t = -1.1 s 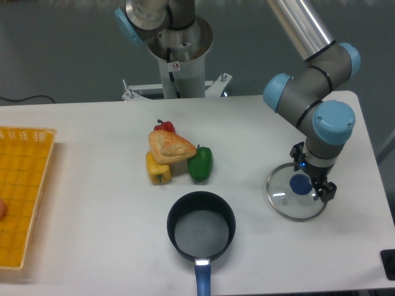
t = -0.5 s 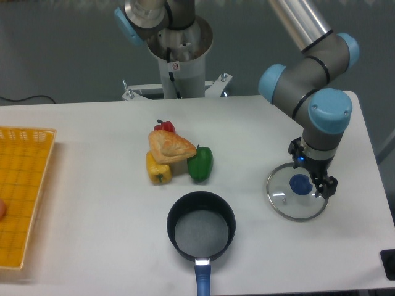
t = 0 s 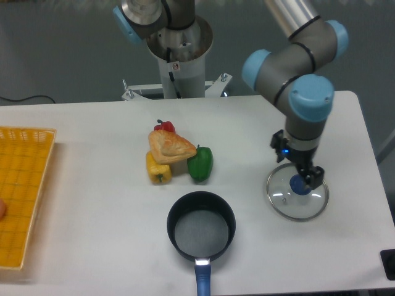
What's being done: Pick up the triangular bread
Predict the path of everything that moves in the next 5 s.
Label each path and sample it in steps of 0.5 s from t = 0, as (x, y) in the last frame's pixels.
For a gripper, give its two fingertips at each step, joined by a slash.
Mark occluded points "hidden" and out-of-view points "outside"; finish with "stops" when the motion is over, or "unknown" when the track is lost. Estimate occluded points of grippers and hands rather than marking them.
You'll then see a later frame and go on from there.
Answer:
triangular bread: (170, 147) (170, 147) (170, 147) (170, 147) (170, 147) (170, 147) (173, 148) (176, 148) (179, 146) (188, 144) (212, 145)
dark saucepan with blue handle: (201, 233) (201, 233) (201, 233) (201, 233) (201, 233) (201, 233) (201, 233) (201, 233) (201, 233) (196, 228) (173, 215)
gripper: (316, 182)/(292, 157) (261, 182)/(237, 160) (209, 177)/(190, 152) (182, 171)/(167, 144) (180, 165)/(168, 138) (180, 162)/(169, 135) (177, 159)/(169, 135) (180, 156)/(174, 139) (181, 146)/(179, 140) (187, 145)/(184, 138) (213, 149)/(209, 142)

